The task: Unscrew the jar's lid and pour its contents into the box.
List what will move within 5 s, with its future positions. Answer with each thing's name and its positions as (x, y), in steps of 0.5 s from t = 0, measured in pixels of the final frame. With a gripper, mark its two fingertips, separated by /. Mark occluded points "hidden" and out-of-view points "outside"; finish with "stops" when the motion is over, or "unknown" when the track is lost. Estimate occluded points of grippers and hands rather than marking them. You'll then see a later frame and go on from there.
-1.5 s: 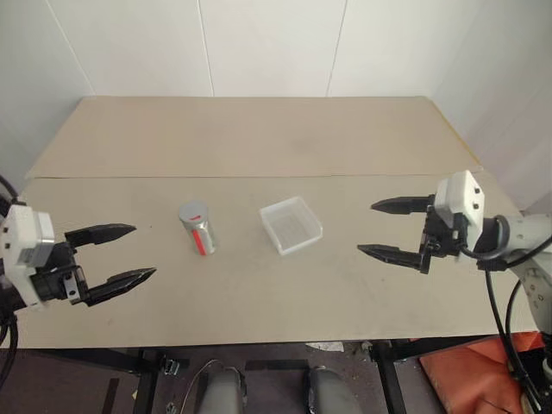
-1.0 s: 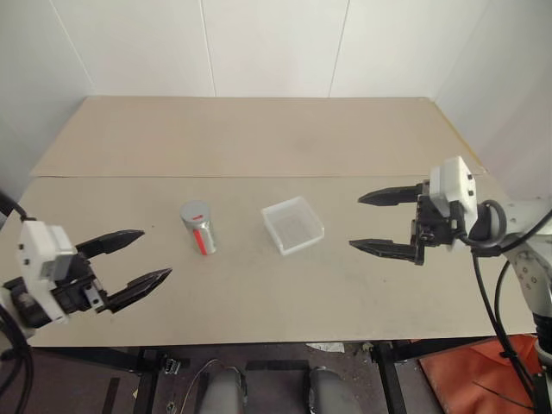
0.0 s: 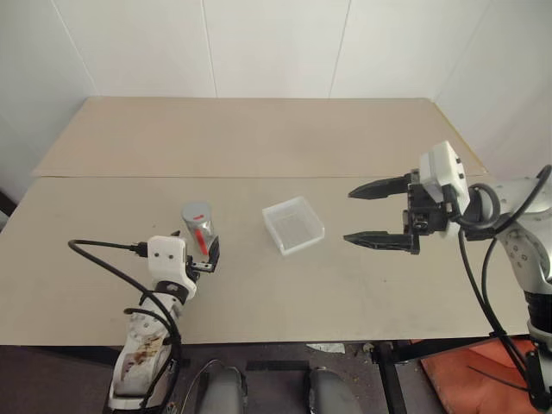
silver jar with red stripe: (199, 230) (203, 228) (207, 226) (211, 222) (225, 210) (238, 207) (244, 219) (243, 222) (226, 216) (238, 215) (239, 213)
gray lid with red mark: (194, 213) (199, 210) (204, 207) (210, 203) (222, 187) (233, 182) (240, 193) (240, 196) (223, 191) (235, 190) (235, 188)
left gripper: (179, 230)/(216, 235) (184, 224)/(219, 226) (189, 217)/(222, 217) (195, 208)/(227, 205) (228, 199)/(244, 208) (253, 198)/(259, 215) (261, 212)/(264, 232) (262, 215)/(264, 237) (252, 204)/(248, 228) (258, 204)/(261, 223) (258, 204)/(261, 222)
right gripper: (348, 195)/(343, 237) (345, 195)/(341, 239) (343, 195)/(338, 240) (334, 189)/(328, 236) (274, 167)/(259, 208) (238, 160)/(218, 194) (226, 177)/(224, 213) (232, 176)/(242, 216) (254, 158)/(258, 204) (235, 157)/(220, 199) (222, 166)/(208, 204)

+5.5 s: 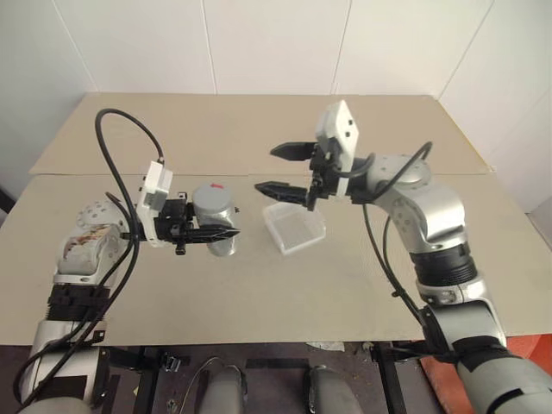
silver jar with red stripe: (217, 223) (225, 213) (226, 213) (227, 213) (224, 212) (225, 213) (229, 212) (233, 211) (235, 210) (235, 210) (234, 217)
gray lid with red mark: (212, 199) (220, 188) (221, 188) (222, 187) (220, 187) (221, 189) (225, 188) (229, 187) (232, 186) (231, 185) (265, 159)
left gripper: (239, 210)/(241, 231) (246, 202)/(249, 221) (247, 202)/(250, 221) (247, 202)/(250, 221) (246, 200)/(249, 220) (248, 200)/(248, 223) (250, 200)/(252, 222) (253, 201)/(256, 221) (254, 201)/(258, 220) (254, 200)/(257, 218) (252, 205)/(256, 226)
right gripper: (269, 152)/(254, 185) (248, 154)/(236, 202) (241, 157)/(229, 202) (235, 159)/(222, 202) (247, 158)/(232, 198) (270, 154)/(254, 191) (254, 156)/(238, 194) (239, 158)/(221, 197) (228, 164)/(211, 200) (224, 171)/(214, 199) (260, 145)/(245, 168)

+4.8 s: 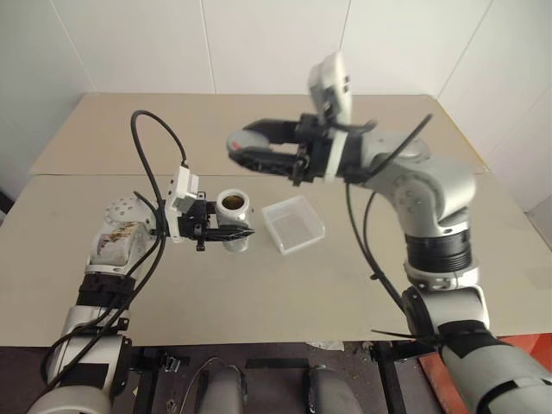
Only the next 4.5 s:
silver jar with red stripe: (234, 222) (235, 208) (236, 194) (268, 175) (292, 166) (281, 164) (250, 188) (226, 205) (220, 208) (220, 208)
gray lid with red mark: (248, 144) (299, 188) (350, 232) (360, 235) stops
left gripper: (253, 210)/(255, 231) (250, 195)/(257, 215) (247, 181)/(258, 200) (283, 172)/(284, 184) (313, 167)/(305, 176) (298, 160)/(296, 170) (251, 178)/(266, 186) (214, 190)/(246, 200) (199, 211)/(226, 232) (151, 210)/(166, 251)
right gripper: (241, 129)/(228, 154) (298, 175)/(281, 194) (354, 222)/(334, 234) (350, 211)/(331, 230) (335, 203)/(319, 226) (331, 203)/(315, 228) (327, 203)/(311, 228) (324, 206)/(308, 235) (328, 213)/(313, 243) (347, 212)/(332, 243)

